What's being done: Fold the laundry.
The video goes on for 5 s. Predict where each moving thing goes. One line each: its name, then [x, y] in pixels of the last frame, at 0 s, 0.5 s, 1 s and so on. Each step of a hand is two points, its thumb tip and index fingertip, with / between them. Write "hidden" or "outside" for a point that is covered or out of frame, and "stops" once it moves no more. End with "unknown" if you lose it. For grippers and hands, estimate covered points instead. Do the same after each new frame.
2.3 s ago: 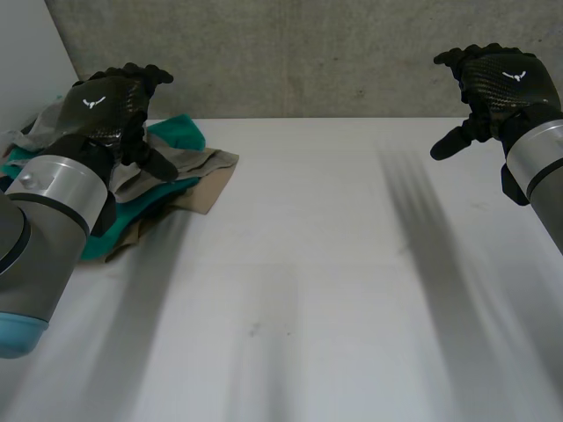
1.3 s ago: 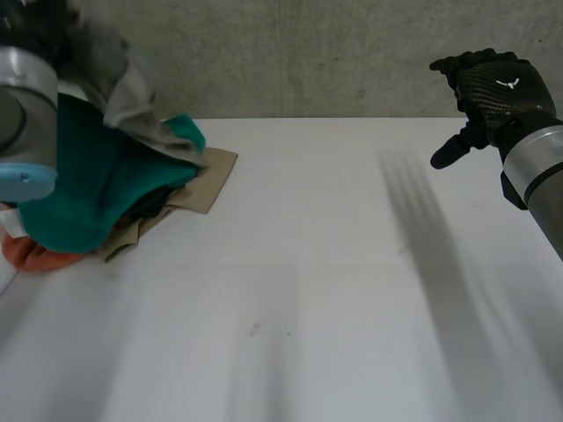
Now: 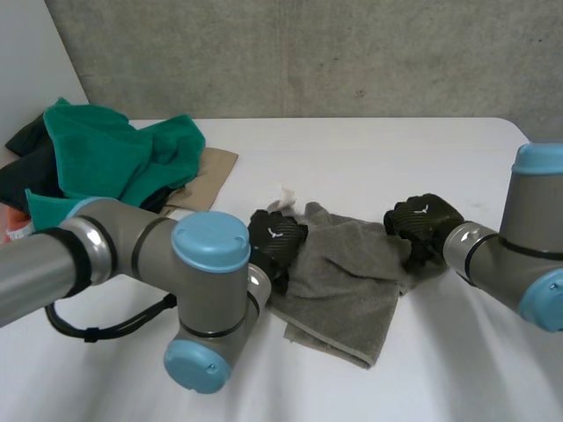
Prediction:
grey towel: [343, 277] [340, 233] [329, 221] [315, 228] [317, 220] [325, 75] [299, 193] [307, 194] [315, 195] [321, 187] [319, 144]
left robot hand: [281, 288]/[304, 236] [274, 251]/[289, 202] [269, 218]/[279, 170] [262, 195]/[271, 145] [227, 204]/[238, 154] [207, 48]/[209, 9] [216, 224]/[222, 171] [212, 214]/[220, 168] [208, 203]/[218, 165] [202, 188]/[214, 155] [193, 149]/[204, 116]
right robot hand: [410, 266]/[389, 224] [378, 169]/[362, 130] [365, 209]/[348, 162] [371, 293]/[351, 239] [429, 192]/[410, 156] [473, 28]/[464, 4] [419, 200]/[401, 165] [429, 207]/[411, 171] [439, 213]/[421, 177] [449, 209]/[431, 172] [461, 162]/[445, 125]

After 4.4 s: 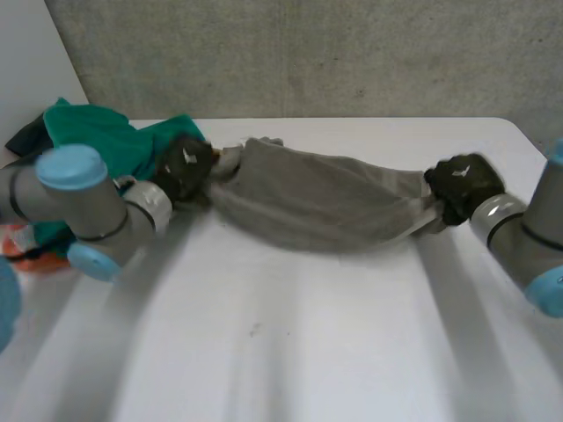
grey towel: [321, 195] [320, 152] [318, 109] [319, 101] [329, 205] [330, 222] [355, 262] [359, 262] [358, 254] [362, 249] [391, 253]
left robot hand: [204, 195]/[216, 163] [195, 157]/[206, 123] [185, 119]/[196, 84] [184, 113]/[196, 77] [209, 217]/[225, 176] [193, 252]/[213, 212] [217, 266]/[240, 232] [222, 251]/[249, 207] [216, 245]/[247, 185] [207, 240]/[243, 167] [188, 243]/[223, 164]
right robot hand: [447, 218]/[428, 182] [458, 171]/[442, 134] [470, 124]/[456, 87] [474, 117]/[460, 78] [451, 239]/[430, 200] [478, 258]/[448, 221] [521, 275]/[488, 237] [518, 273]/[490, 235] [513, 273]/[492, 234] [504, 261]/[485, 222] [471, 198]/[444, 167]

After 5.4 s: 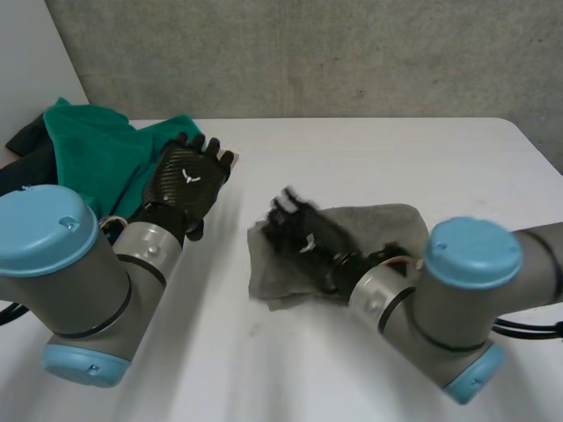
grey towel: [343, 255] [335, 258] [326, 259] [320, 260] [315, 263] [315, 263] [391, 220] [519, 178] [520, 181] stops
left robot hand: [195, 236]/[229, 156] [213, 232]/[250, 148] [254, 215]/[282, 125] [278, 231]/[298, 146] [275, 280]/[293, 209] [341, 242]/[407, 150] [341, 228]/[411, 136] [360, 209]/[435, 102] [363, 219]/[441, 112] [167, 150]/[201, 60] [119, 169]/[134, 141]
right robot hand: [304, 273]/[267, 227] [381, 250]/[347, 197] [369, 234]/[340, 168] [373, 247]/[343, 170] [379, 266]/[347, 200] [355, 316]/[346, 239] [426, 207]/[408, 169] [547, 189]/[554, 145] outside [463, 221]/[423, 149] [454, 272]/[405, 203]

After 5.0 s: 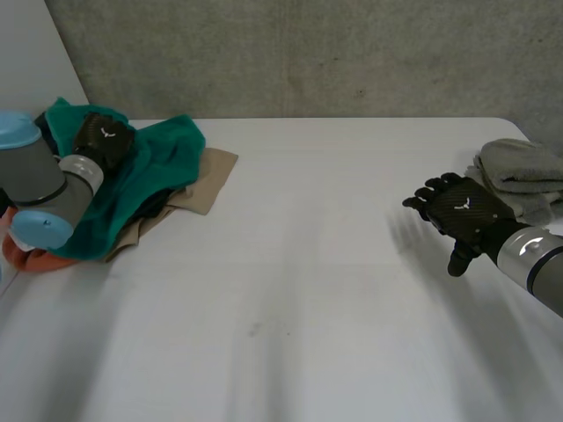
green towel: [112, 176] [233, 167] [304, 264] [304, 264] [304, 264] [299, 258] [290, 213] [284, 242] [286, 226] [289, 199] [283, 167]
left robot hand: [119, 169]/[134, 141] [280, 119]/[297, 70] [297, 218]/[316, 127] [250, 289]/[268, 220] [278, 281]/[296, 233] [257, 244]/[277, 207] [239, 158]/[260, 114] [239, 233]/[262, 191] [228, 226]/[250, 182] [213, 199]/[234, 151] [184, 150]/[202, 99]
right robot hand: [454, 272]/[405, 203] [468, 192]/[436, 105] [451, 223]/[423, 143] [390, 288]/[340, 225] [398, 279]/[354, 215] [363, 239]/[298, 193] [371, 172]/[343, 141] [403, 221]/[366, 164] [400, 185]/[371, 132] [388, 127]/[371, 87] [423, 117]/[415, 84]

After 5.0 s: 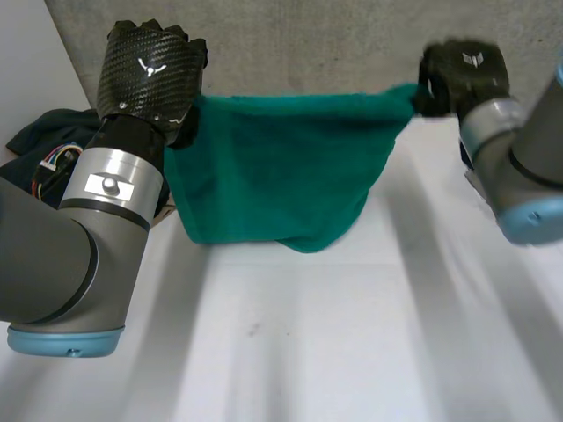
green towel: [281, 163] [299, 221] [300, 222] [296, 183] [334, 218] [302, 85] [326, 245] [318, 236] [317, 233] [331, 182] [325, 108]
left robot hand: [183, 143]/[201, 92] [198, 224]/[219, 178] [188, 240]/[212, 189] [159, 186]/[179, 131] [166, 181]/[186, 140] [170, 84]/[181, 44] [181, 249]/[201, 204] [167, 227]/[188, 177] [152, 208]/[171, 165] [145, 167]/[161, 130] [147, 125]/[161, 81]
right robot hand: [424, 110]/[420, 79] [416, 196]/[368, 139] [394, 208]/[335, 169] [409, 131]/[380, 97] [469, 166]/[440, 135] [451, 104]/[432, 61] [431, 254]/[387, 197] [410, 215]/[367, 179] [458, 188]/[425, 159] [507, 154]/[480, 122] [494, 124]/[475, 83]

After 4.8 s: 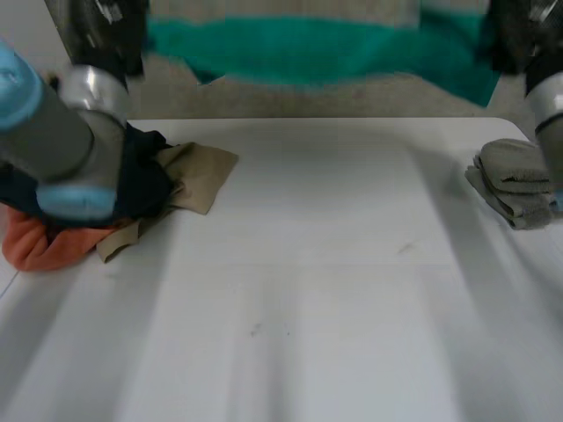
green towel: [325, 51] [324, 230] [324, 230] [324, 230] [304, 215] [324, 262] [320, 255] [316, 249] [315, 241] [335, 267] [334, 250]
left robot hand: [136, 69]/[148, 22] [171, 246]/[190, 207] [174, 237]/[195, 193] [172, 236]/[193, 192] [107, 186]/[128, 141] [126, 255]/[147, 218] [138, 240]/[159, 204] [151, 225]/[171, 189] [152, 230]/[173, 195] [145, 283]/[170, 247] [175, 222]/[188, 190]
right robot hand: [500, 66]/[486, 31] [483, 249]/[452, 195] [408, 244]/[382, 192] [400, 232]/[384, 198] [541, 213]/[501, 171] [504, 295]/[464, 231] [482, 293]/[448, 237] [460, 291]/[431, 242] [464, 284]/[435, 240] [516, 286]/[476, 246] [476, 225]/[447, 187]

